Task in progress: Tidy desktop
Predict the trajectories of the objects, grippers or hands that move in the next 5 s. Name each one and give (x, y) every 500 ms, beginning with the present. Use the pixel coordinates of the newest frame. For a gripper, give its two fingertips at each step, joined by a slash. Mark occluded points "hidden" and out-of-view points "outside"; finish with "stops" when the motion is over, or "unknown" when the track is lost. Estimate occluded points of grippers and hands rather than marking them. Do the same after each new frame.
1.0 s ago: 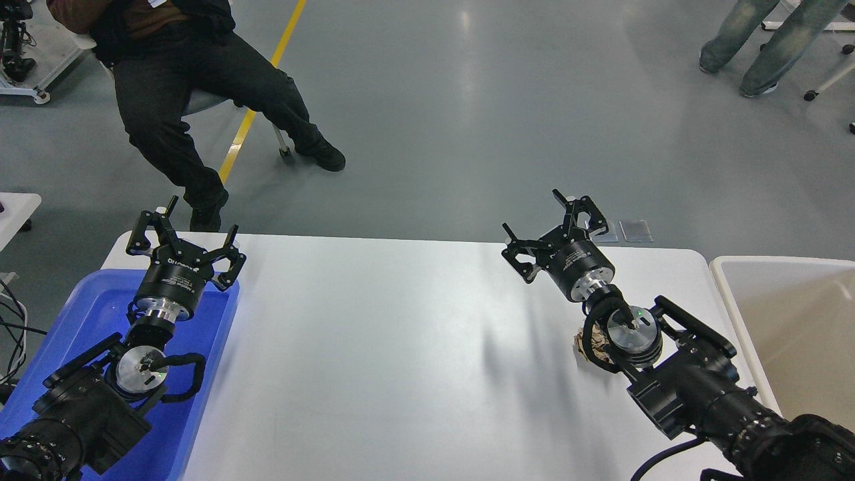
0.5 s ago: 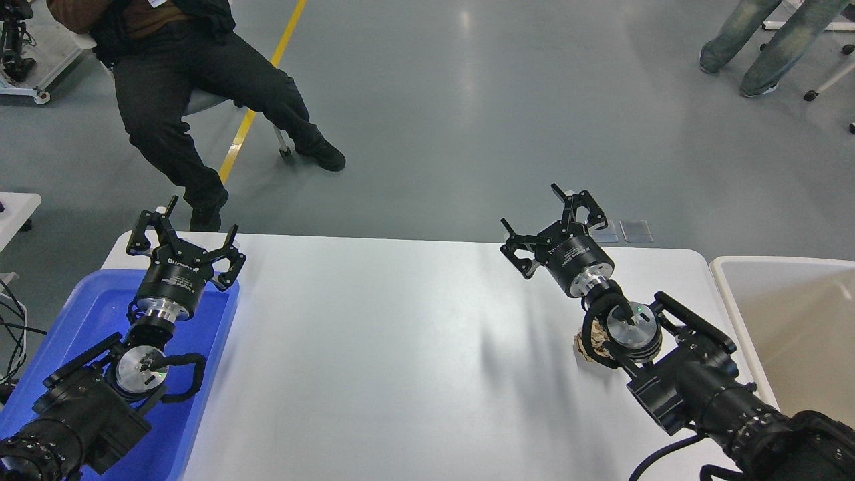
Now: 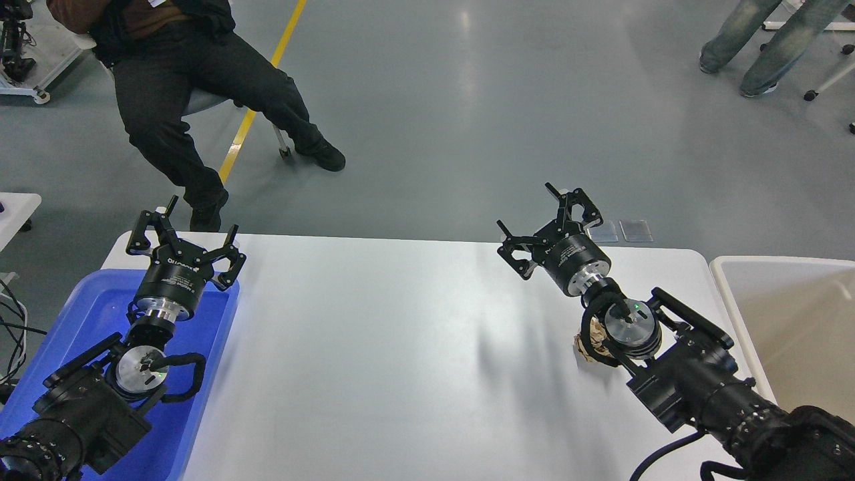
robot's right gripper: (551, 188)/(507, 220) (558, 182)/(515, 217) (570, 170)/(540, 217) (565, 202)/(578, 239) (565, 261)/(596, 272) (580, 294)/(616, 291) (578, 307)/(616, 300) (555, 317)/(593, 309) (559, 324)/(597, 316) (562, 328)/(594, 319) (580, 324)/(580, 324)

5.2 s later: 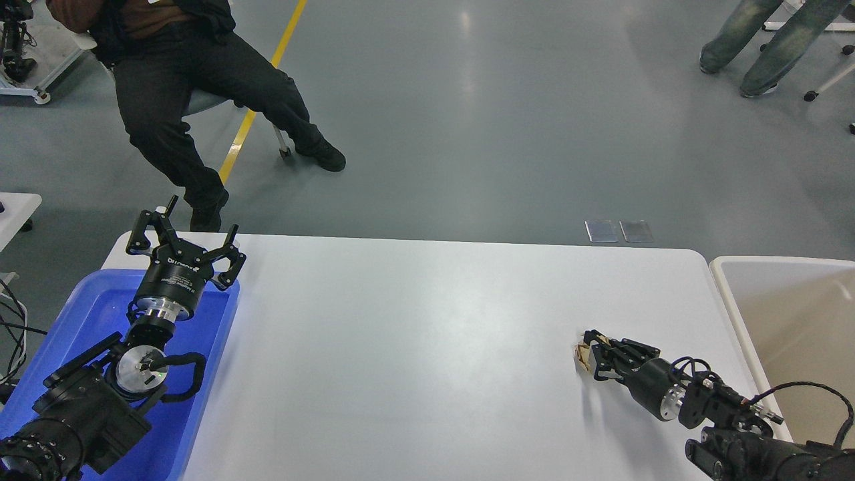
crumpled brown paper ball: (597, 353) (594, 344) (594, 327) (642, 266) (719, 195) (831, 203) (835, 299) (811, 346) hidden hidden hidden
robot's right gripper: (582, 326)/(582, 326) (586, 319)/(586, 319) (583, 299)/(583, 299) (635, 234)/(635, 234) (721, 157)/(721, 157) outside outside outside/(854, 372) outside/(840, 321) (761, 155)/(708, 191) (596, 142)/(549, 174)

